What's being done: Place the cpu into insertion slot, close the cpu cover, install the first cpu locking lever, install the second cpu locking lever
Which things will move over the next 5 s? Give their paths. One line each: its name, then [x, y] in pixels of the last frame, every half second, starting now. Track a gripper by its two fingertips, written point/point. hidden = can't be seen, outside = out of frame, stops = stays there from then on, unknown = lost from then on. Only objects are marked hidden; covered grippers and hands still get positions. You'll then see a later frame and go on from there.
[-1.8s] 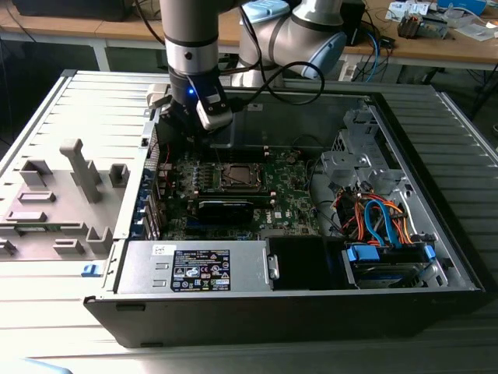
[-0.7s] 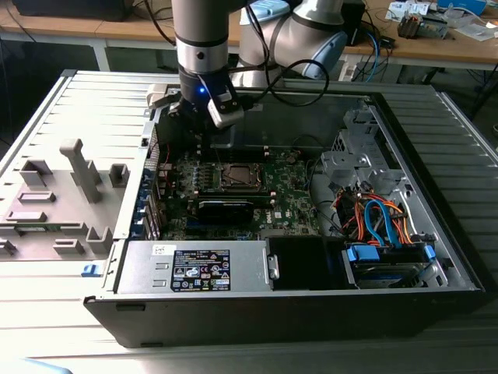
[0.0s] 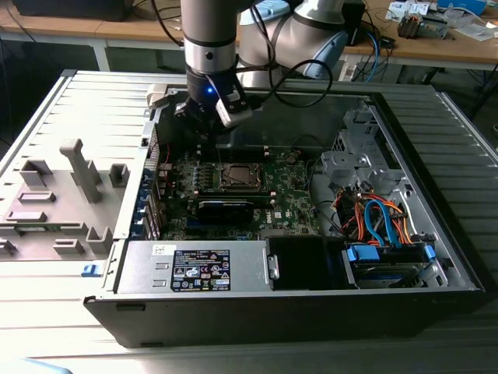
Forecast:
metal CPU locking lever: [219, 156] [220, 155] [223, 155] [228, 156] [234, 156] stops
gripper: [213, 148]/[212, 148] [215, 148]/[215, 148] [217, 148]/[217, 148] [220, 148]/[219, 148] [222, 148]/[221, 148] [222, 148]/[222, 148] [222, 148]/[222, 148] [223, 149]/[223, 149] stops

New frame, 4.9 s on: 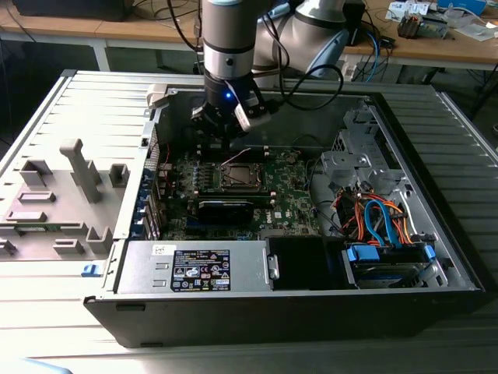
gripper: [226, 151]/[226, 151] [227, 151]/[227, 151] [229, 152]/[228, 152] [230, 153]/[229, 153] [231, 153]/[230, 153] [233, 153]/[232, 153] [235, 153]/[235, 153] [236, 154]/[236, 154] [238, 154]/[238, 154] stops

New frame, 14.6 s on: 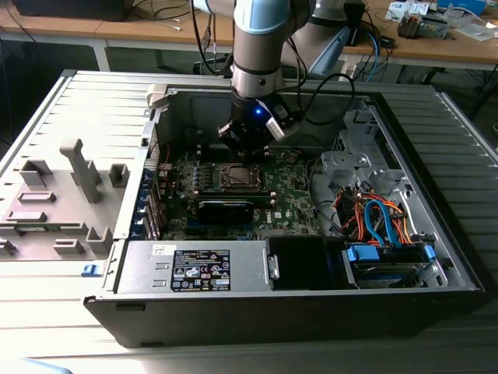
gripper: [247, 163]/[246, 163] [248, 162]/[248, 162] [248, 160]/[248, 160] [248, 159]/[248, 159] [249, 164]/[249, 164] [249, 166]/[249, 166] [249, 168]/[249, 168] [249, 170]/[249, 170] [249, 173]/[249, 173] [250, 172]/[249, 172] [250, 167]/[250, 167]

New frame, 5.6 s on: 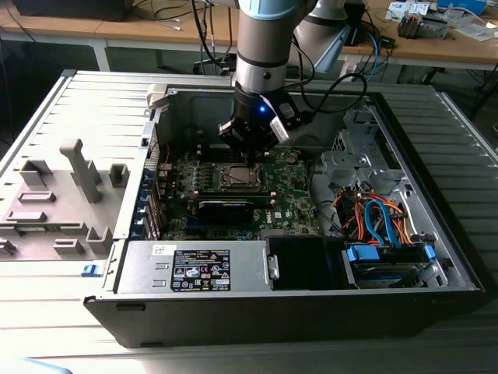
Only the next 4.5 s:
gripper: [250, 165]/[250, 165] [250, 165]/[250, 165] [250, 165]/[250, 165] [250, 166]/[250, 166] [251, 170]/[250, 170] [251, 174]/[251, 174] [251, 182]/[251, 182] [250, 184]/[250, 184] [245, 185]/[245, 185] [240, 187]/[239, 187]

